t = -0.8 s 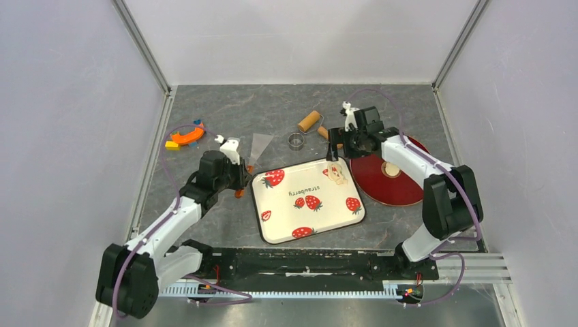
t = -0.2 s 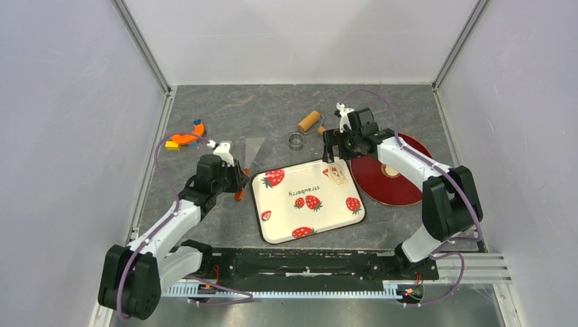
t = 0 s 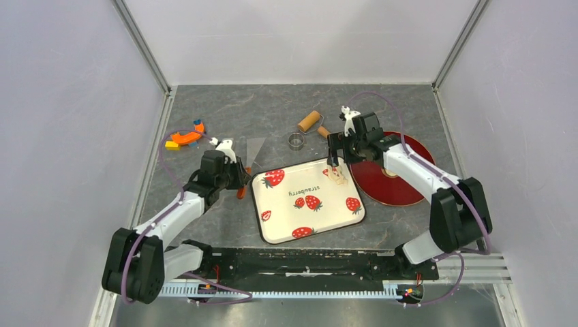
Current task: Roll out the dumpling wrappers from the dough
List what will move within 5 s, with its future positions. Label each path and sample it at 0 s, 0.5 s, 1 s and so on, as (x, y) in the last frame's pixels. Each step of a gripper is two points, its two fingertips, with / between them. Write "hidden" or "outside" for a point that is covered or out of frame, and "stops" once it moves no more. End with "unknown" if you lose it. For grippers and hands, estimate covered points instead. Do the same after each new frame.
robot's left gripper: (245, 177)/(249, 176) (239, 170)/(243, 169) (231, 168)/(247, 165) (234, 166)/(245, 158) (231, 157)/(242, 155) (231, 158)/(246, 162) (212, 167)/(231, 168) (206, 178)/(227, 176) (205, 169)/(226, 169) (208, 167)/(229, 167) (212, 160)/(233, 160)
robot's right gripper: (328, 162)/(351, 156) (334, 164)/(357, 158) (335, 163)/(359, 158) (334, 166)/(357, 160) (326, 158)/(347, 150) (333, 155)/(355, 146) (373, 167)/(400, 167) (383, 179)/(410, 180) (387, 173)/(414, 176) (389, 169)/(416, 171) (389, 166)/(416, 169)

